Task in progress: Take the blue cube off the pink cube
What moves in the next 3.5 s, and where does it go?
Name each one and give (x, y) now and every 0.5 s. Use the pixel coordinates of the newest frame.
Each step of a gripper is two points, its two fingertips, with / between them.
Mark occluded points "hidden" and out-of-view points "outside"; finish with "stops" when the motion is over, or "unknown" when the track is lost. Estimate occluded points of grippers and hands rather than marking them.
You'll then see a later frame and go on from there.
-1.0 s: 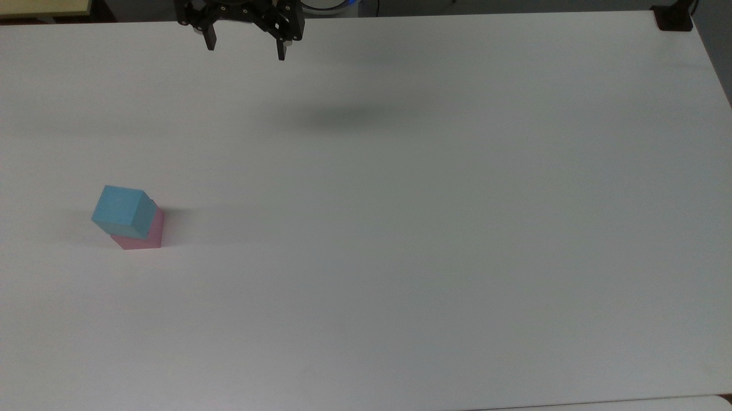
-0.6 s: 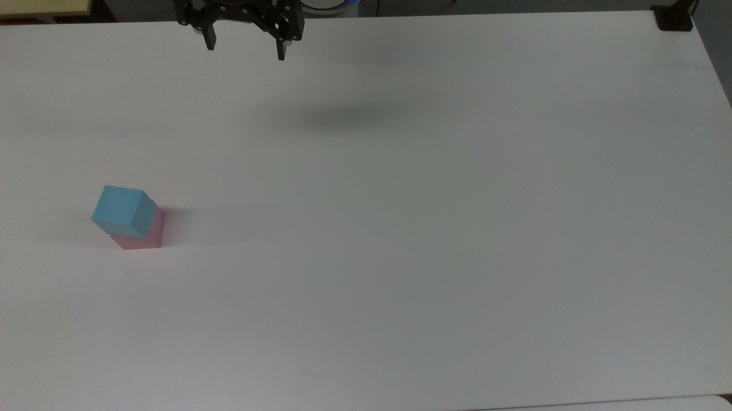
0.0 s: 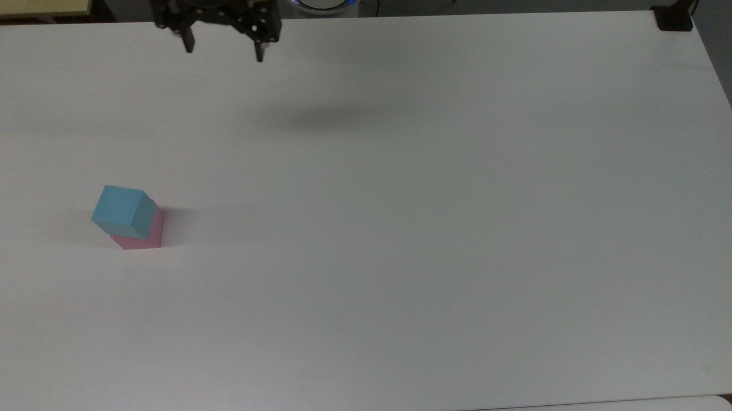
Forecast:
blue cube: (125, 212) (125, 212) (125, 212) (125, 212) (124, 212) (259, 227) (310, 228) (310, 228)
gripper: (197, 49)/(260, 57) (111, 128)/(168, 140) (98, 185)/(152, 198) (98, 207)/(148, 220) (104, 213)/(140, 222) (236, 234)/(273, 236) (284, 232)/(330, 234) (275, 204)/(331, 207)

